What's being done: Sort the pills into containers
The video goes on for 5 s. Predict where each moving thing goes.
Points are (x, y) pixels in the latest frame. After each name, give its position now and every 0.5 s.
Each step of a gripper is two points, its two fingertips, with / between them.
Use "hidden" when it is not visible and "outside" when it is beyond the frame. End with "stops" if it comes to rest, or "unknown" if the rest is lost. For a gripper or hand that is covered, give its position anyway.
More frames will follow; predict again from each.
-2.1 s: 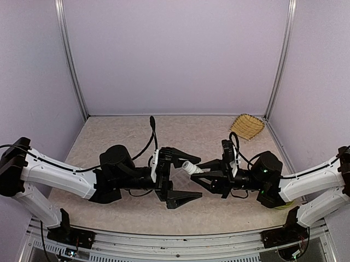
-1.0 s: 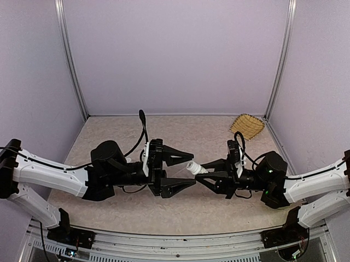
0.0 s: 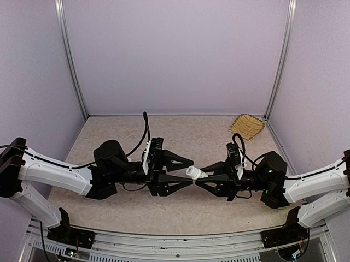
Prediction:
white pill bottle: (198, 174) (198, 174) (198, 174) (201, 170) (204, 168) (206, 166) (208, 166) stops
white bottle cap: (191, 171) (190, 171) (191, 170) (194, 167) (193, 158) (178, 156) (165, 161) hidden hidden hidden hidden
robot's left gripper: (193, 163)/(192, 181) (192, 163)/(192, 178) (192, 165)/(192, 174) (194, 162)/(195, 169) (193, 151)/(195, 154) (176, 150)/(180, 152) (150, 168)/(155, 170) (138, 178)/(143, 180) (136, 181)/(141, 182) (135, 181)/(145, 184) (130, 167)/(149, 171)
robot's right gripper: (196, 181)/(195, 173) (196, 181)/(195, 174) (196, 180)/(195, 173) (198, 177)/(198, 169) (201, 172)/(202, 165) (204, 172)/(205, 165) (204, 171)/(206, 164) (204, 171)/(205, 164) (206, 171)/(207, 164) stops

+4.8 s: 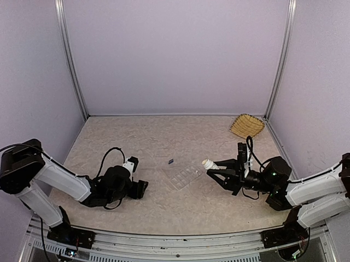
white pill bottle: (212, 166) (207, 168) (203, 171) (199, 173) (198, 174) (197, 175) (196, 177) (195, 179) (194, 180) (193, 181) (192, 182)
robot's left gripper: (133, 178)/(147, 183) (127, 160)/(146, 165) (131, 162)/(150, 171) (137, 161)/(153, 172) (135, 160)/(151, 170) stops
robot's right gripper: (208, 171)/(209, 165) (204, 175)/(205, 170) (197, 177)/(198, 173) (196, 175)/(198, 171) (195, 177)/(196, 174) (193, 178)/(195, 175) (193, 180)/(195, 177) (192, 182)/(194, 179) (191, 184)/(193, 181) (189, 185)/(192, 182) (189, 187)/(191, 184)

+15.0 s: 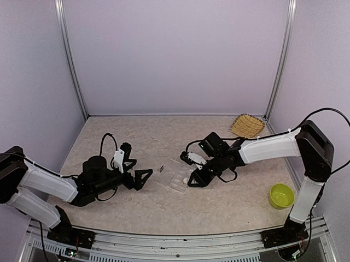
white pill bottle: (190, 179) (191, 179) (193, 174) (198, 165) (217, 153) (223, 148) (224, 149) (229, 147) (233, 146) (232, 147) (230, 148)
robot's left gripper: (136, 161)/(152, 171) (136, 161)/(152, 171) (136, 161)/(152, 171) (136, 161)/(152, 171) (136, 161)/(152, 171) (135, 161)/(151, 171) (132, 161)/(150, 168) (131, 174)/(145, 179) (132, 180)/(144, 185) (136, 181)/(144, 184) (139, 182)/(143, 184)
robot's right gripper: (189, 185)/(192, 182) (190, 184)/(193, 181) (191, 179)/(193, 175) (196, 167)/(197, 163) (212, 159)/(212, 154) (220, 154)/(218, 150) (221, 155)/(218, 151) (234, 148)/(233, 140) (230, 151)/(230, 144) (230, 152)/(229, 146) (228, 154)/(227, 147)

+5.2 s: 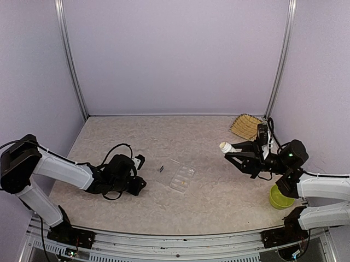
white pill bottle: (229, 149) (217, 154) (206, 158) (202, 158) (198, 156) (197, 154) (196, 153) (195, 150) (195, 149) stops
white bottle cap: hidden hidden hidden hidden (185, 149) (188, 151) (189, 149) (189, 146) (189, 145) stops
robot's left gripper: (140, 182)/(145, 184) (154, 171)/(158, 173) (167, 160)/(170, 162) (174, 143)/(176, 145) (184, 144)/(185, 147) (188, 147)/(189, 149) (189, 146)/(191, 148) (188, 143)/(191, 144) (189, 144)/(191, 145) (184, 146)/(191, 150) (180, 140)/(186, 145)
robot's right gripper: (226, 154)/(226, 148) (217, 160)/(216, 154) (204, 165)/(203, 159) (198, 164)/(197, 157) (196, 162)/(196, 156) (195, 160)/(195, 154) (193, 160)/(193, 153) (192, 156)/(193, 149) (191, 155)/(193, 148) stops

